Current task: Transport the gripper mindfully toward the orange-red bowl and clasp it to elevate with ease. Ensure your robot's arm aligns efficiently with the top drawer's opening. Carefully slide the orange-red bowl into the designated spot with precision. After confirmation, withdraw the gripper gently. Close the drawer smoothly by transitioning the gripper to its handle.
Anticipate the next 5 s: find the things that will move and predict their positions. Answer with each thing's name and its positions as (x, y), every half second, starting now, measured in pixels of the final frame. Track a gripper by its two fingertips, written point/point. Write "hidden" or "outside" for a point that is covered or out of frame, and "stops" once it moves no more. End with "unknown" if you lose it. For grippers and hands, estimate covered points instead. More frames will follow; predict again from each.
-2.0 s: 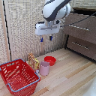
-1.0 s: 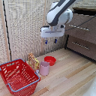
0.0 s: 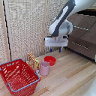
orange-red bowl: (50, 61) (50, 61) (50, 61) (50, 61) (50, 60) (50, 54) (50, 48) (50, 40) (52, 31) (57, 21) (63, 11)
gripper: (60, 51)/(52, 51) (60, 56)/(52, 56) (61, 62)/(53, 61) (59, 62)/(54, 62) (56, 61)/(56, 61) (55, 55)/(55, 55) (56, 48)/(55, 48) (56, 41)/(56, 41) (58, 33)/(57, 33) (61, 24)/(61, 24) (68, 14)/(68, 14)

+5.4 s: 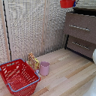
orange-red bowl: (67, 3) (75, 3) (83, 2) hidden hidden hidden hidden hidden hidden hidden hidden
gripper: (75, 5)/(74, 5) (83, 0)/(83, 0) (90, 3)/(90, 3) (92, 6)/(91, 6) (93, 7)/(89, 6) (94, 4)/(85, 2) outside outside outside outside outside/(90, 0)

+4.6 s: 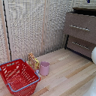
brown drawer with metal handle: (81, 27) (81, 27) (81, 27) (81, 27) (81, 27) (81, 27) (81, 27) (82, 27) (82, 26) (83, 26) (84, 25)
gripper: outside outside/(89, 1) outside/(86, 3) outside/(81, 9) (81, 9)/(73, 19) (76, 17)/(70, 26) (75, 21)/(71, 30) (81, 23)/(77, 32) (84, 23)/(79, 32) (83, 26)/(82, 29) (86, 24)/(85, 26)

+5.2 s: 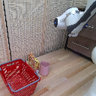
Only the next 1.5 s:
brown drawer with metal handle: (85, 25) (87, 24) (87, 23) (87, 23)
gripper: (87, 24)/(86, 26) (90, 24)/(90, 25) (91, 23)/(90, 25) (91, 22)/(88, 26)

